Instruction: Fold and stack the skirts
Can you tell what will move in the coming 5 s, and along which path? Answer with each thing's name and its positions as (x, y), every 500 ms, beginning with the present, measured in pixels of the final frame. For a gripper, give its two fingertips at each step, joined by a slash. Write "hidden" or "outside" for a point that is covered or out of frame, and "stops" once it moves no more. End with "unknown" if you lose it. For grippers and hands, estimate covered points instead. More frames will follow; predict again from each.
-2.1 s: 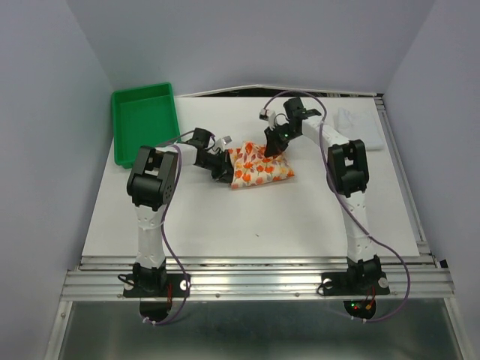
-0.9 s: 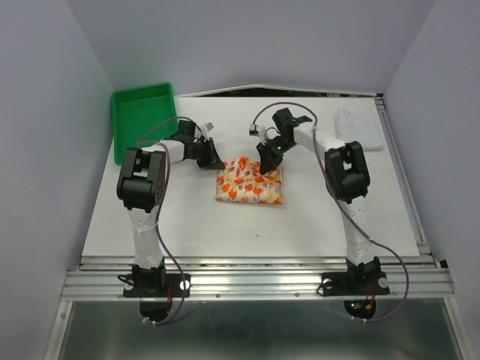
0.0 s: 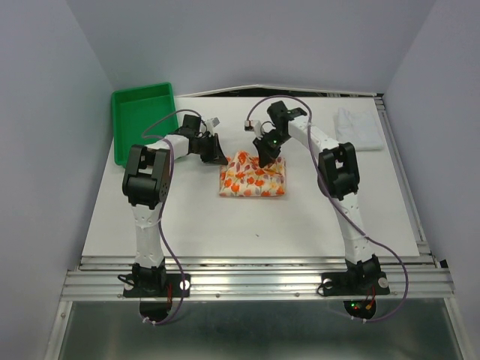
robot's left gripper: (227, 163)/(227, 163) (228, 163)/(228, 163) (228, 163)/(228, 163) (228, 163)/(228, 163) (228, 163)/(228, 163) (214, 159)/(219, 158) (217, 140)/(221, 139) (245, 158)/(246, 158) (236, 160)/(237, 160) (240, 149)/(242, 149) (254, 183)/(255, 183)
robot's right gripper: (261, 166)/(261, 166) (255, 154)/(264, 143) (271, 146)/(280, 142) (275, 158)/(281, 157) (275, 152)/(275, 152) (274, 154)/(275, 154) (269, 135)/(283, 134) (263, 154)/(271, 155) (259, 163)/(265, 166) (260, 142)/(267, 145) (263, 179)/(268, 183)

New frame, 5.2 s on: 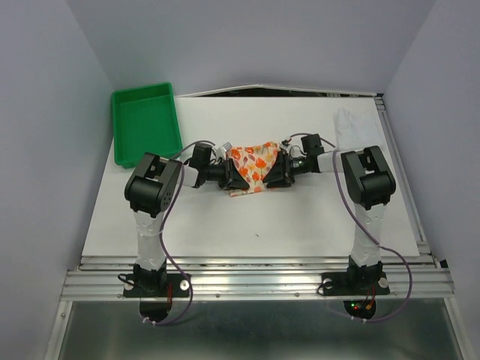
orange floral skirt: (257, 169) (257, 169) (258, 169) (258, 165) (258, 162) stops
robot's left gripper: (248, 186)/(249, 186) (242, 181)/(243, 180) (248, 151)/(249, 151) (238, 158)/(240, 157) (231, 112)/(249, 126) (241, 151)/(250, 171) (258, 177)/(260, 190) (262, 180)/(262, 183) (263, 179)/(263, 179) (265, 176)/(265, 176) (266, 176)/(266, 176)
robot's right gripper: (263, 182)/(268, 186) (265, 172)/(270, 177) (259, 145)/(264, 148) (259, 145)/(265, 148) (273, 103)/(289, 101) (294, 159)/(314, 165) (295, 169)/(313, 180) (292, 170)/(308, 182) (288, 166)/(301, 179) (278, 163)/(289, 176) (276, 158)/(283, 170)

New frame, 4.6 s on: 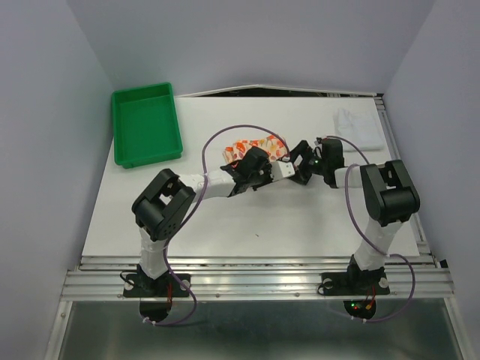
orange floral skirt: (257, 159) (258, 160) (262, 159) (277, 151) (309, 135) (335, 126) (343, 123) (350, 127) (354, 131) stops
robot's left gripper: (266, 177)/(266, 177) (266, 176)/(266, 176) (267, 174)/(269, 181) (245, 143)/(256, 159) (239, 150)/(253, 170) (239, 152)/(252, 172) (238, 154)/(251, 173) (239, 156)/(251, 175) (239, 158)/(252, 177) (235, 156)/(248, 173) (209, 145)/(227, 156)
robot's right gripper: (278, 161)/(287, 174) (276, 158)/(282, 169) (278, 167)/(278, 167) (293, 149)/(293, 149) (326, 129)/(326, 129) (349, 124)/(349, 124) (356, 122)/(357, 121) (369, 125)/(369, 125) (371, 138)/(372, 138) (369, 136)/(388, 143) (377, 114)/(400, 118)

